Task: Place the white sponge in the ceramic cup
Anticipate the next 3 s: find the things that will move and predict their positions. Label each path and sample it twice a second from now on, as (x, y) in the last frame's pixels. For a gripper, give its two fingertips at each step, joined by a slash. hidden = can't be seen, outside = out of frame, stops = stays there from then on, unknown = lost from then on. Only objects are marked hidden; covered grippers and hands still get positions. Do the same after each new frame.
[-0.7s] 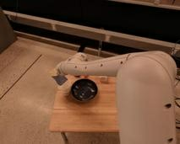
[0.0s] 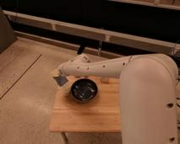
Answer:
robot's right gripper: (54, 73)/(58, 71) (53, 75)/(57, 72) (54, 74)/(58, 72) (54, 75)/(58, 72) (51, 76)/(62, 70) stops

